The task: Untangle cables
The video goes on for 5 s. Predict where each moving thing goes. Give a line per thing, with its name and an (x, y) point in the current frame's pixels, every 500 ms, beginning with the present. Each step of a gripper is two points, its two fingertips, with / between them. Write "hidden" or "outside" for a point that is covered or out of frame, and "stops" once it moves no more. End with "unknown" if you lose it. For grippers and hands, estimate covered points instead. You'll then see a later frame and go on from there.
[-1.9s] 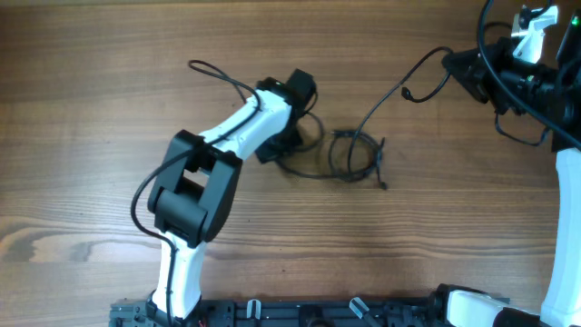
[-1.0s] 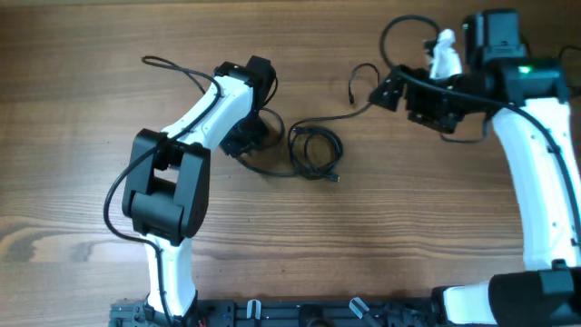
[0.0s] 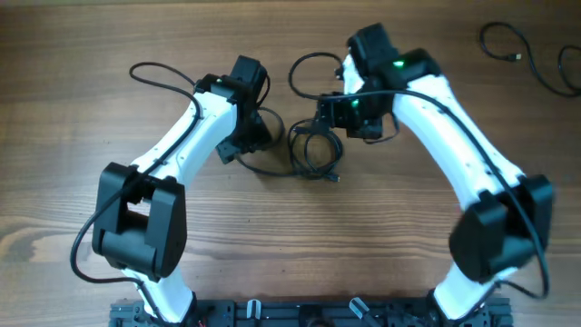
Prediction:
black cable with slim silver-tipped plug: (322, 139) (322, 139) (322, 137) (310, 128) (318, 103) (332, 84) (354, 75) (363, 67) (365, 64) (369, 81) (355, 100)
black cable with chunky plugs: (281, 150) (281, 150) (284, 148) (282, 140) (297, 120) (312, 107) (333, 103) (344, 96) (334, 100) (298, 110) (285, 113)
robot's left gripper: (234, 156)/(259, 144) (223, 159)/(244, 147) (229, 161)/(249, 149) (247, 165)/(255, 161) (245, 161)/(245, 161) (256, 148)/(260, 146) (314, 142)/(340, 148) (333, 110)/(363, 127) (326, 108)/(326, 108) (271, 109)/(271, 109) (274, 116)/(274, 116)
robot's right gripper: (314, 129)/(347, 134) (296, 136)/(315, 140) (307, 146)/(310, 147) (296, 124)/(296, 124) (320, 70)/(320, 70) (334, 55)/(335, 55) (357, 34)/(357, 35) (349, 8)/(349, 8) (391, 13)/(391, 14) (517, 100)/(518, 101) (484, 97)/(492, 110)

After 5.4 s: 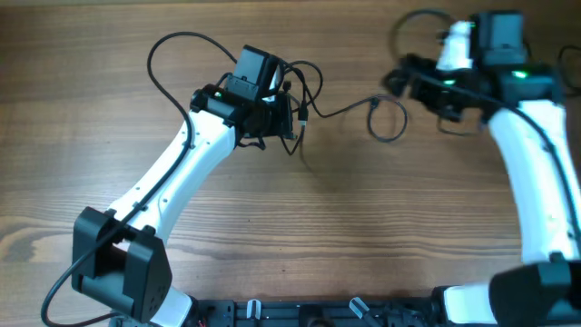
black cable with slim silver-tipped plug: (331, 107) (331, 107) (327, 104) (319, 93) (372, 70) (424, 70) (500, 88) (513, 95) (478, 114) (434, 135) (377, 127)
black cable with chunky plugs: (290, 116) (284, 121) (281, 120) (280, 118) (280, 120) (285, 119) (289, 117) (290, 138) (286, 155) (279, 153) (276, 151)
robot's left gripper: (283, 121)/(283, 121) (273, 125)/(273, 125) (278, 125)/(278, 125) (278, 125)/(278, 125) (269, 123)/(270, 123) (283, 128)/(283, 128) (284, 121)/(284, 121) (292, 134)/(296, 133) (265, 159)/(308, 148) (266, 141)/(310, 130) (269, 125)/(309, 103)
robot's right gripper: (386, 81)/(424, 100) (310, 99)/(335, 69) (306, 117)/(318, 89) (310, 96)/(310, 95) (425, 44)/(425, 44) (520, 47)/(521, 48) (561, 71)/(562, 72) (520, 62)/(520, 63) (507, 74)/(508, 75) (444, 104)/(444, 104) (389, 99)/(389, 99)

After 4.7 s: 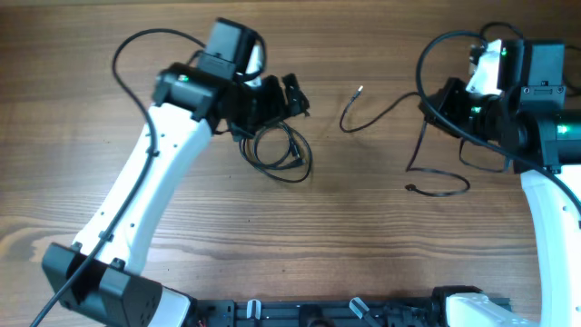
black cable with slim silver-tipped plug: (412, 141) (361, 120) (346, 106) (346, 99) (335, 118) (322, 126) (320, 120) (322, 115) (321, 113) (349, 102) (497, 111)
robot's left gripper: (265, 124)/(307, 105) (275, 131)/(309, 99) (288, 129)/(307, 89) (297, 104)/(298, 102) (290, 100)/(290, 99) (280, 103)/(280, 103) (269, 89)/(269, 88) (279, 91)/(279, 91) (272, 89)/(272, 89) (270, 107)/(280, 71) (256, 119)/(277, 73)
robot's right gripper: (419, 104)/(420, 104) (378, 95)/(378, 96) (355, 78)/(355, 78) (355, 77)/(355, 77) (356, 80)/(357, 80) (372, 106)/(413, 118) (338, 148)/(376, 139) (349, 124)/(363, 121) (351, 120)/(361, 117) (358, 103)/(358, 103) (545, 52)/(545, 52)

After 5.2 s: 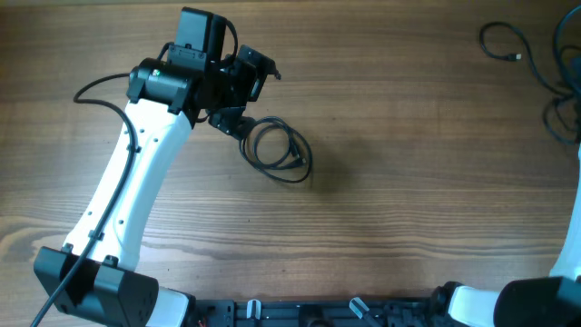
black cable with slim silver-tipped plug: (567, 116) (561, 117) (554, 118) (552, 125) (549, 131) (550, 132) (537, 121) (532, 116) stops
robot's left gripper: (255, 119)/(276, 73) (250, 119)/(272, 73) (247, 118)/(269, 73) (246, 118)/(268, 73) (245, 118)/(267, 73) (245, 118)/(267, 73) (243, 117)/(265, 72) (239, 117)/(262, 72) (181, 130)/(211, 92) (153, 161)/(180, 121) (153, 160)/(180, 120)
robot's right gripper: outside (573, 85)/(573, 86) (558, 132)/(558, 133) (535, 123)/(537, 126) (528, 87)/(545, 117) (550, 98)/(557, 109) (493, 107)/(499, 116) (507, 61)/(527, 91) (335, 100)/(368, 101) (269, 178)/(291, 157) (275, 184)/(285, 173)

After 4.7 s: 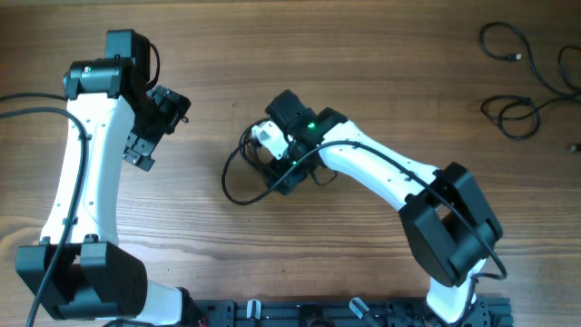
black cable with slim silver-tipped plug: (536, 114) (536, 114) (536, 114) (536, 114) (536, 114) (536, 114) (536, 114) (536, 114) (540, 126) (547, 144) (547, 144)
black cable with chunky plugs: (276, 151) (276, 151) (272, 145) (303, 120) (313, 125) (287, 138) (313, 124) (403, 125) (500, 145) (551, 175) (551, 200)
robot's left gripper: (153, 160)/(180, 120) (153, 160)/(180, 120) (189, 144)/(225, 112) (244, 134)/(276, 112) (274, 117)/(298, 111) (252, 107)/(291, 100) (199, 111)/(235, 84) (173, 122)/(210, 92) stops
robot's right gripper: (270, 186)/(287, 167) (276, 183)/(284, 175) (269, 147)/(269, 147) (307, 119)/(308, 119) (297, 101)/(297, 101) (278, 106)/(279, 106) (356, 122)/(357, 122) (517, 107)/(518, 107) (518, 74)/(519, 74) outside outside

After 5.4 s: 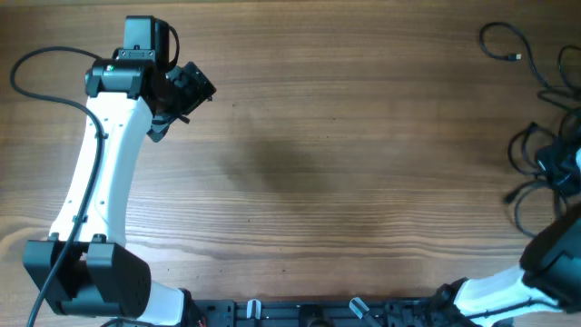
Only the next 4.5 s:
black cable with slim silver-tipped plug: (547, 144) (545, 136) (542, 128) (540, 124) stops
black cable with chunky plugs: (546, 200) (548, 203) (549, 207) (550, 212) (550, 220) (552, 214) (554, 210) (551, 215) (541, 213) (543, 202)
robot's right gripper: (558, 183)/(558, 183) (521, 143)/(521, 143) outside (532, 215)/(537, 233) (558, 150)/(571, 194) (563, 173)/(571, 194) outside (559, 188)/(571, 209) (543, 180)/(543, 180) (545, 147)/(563, 180)

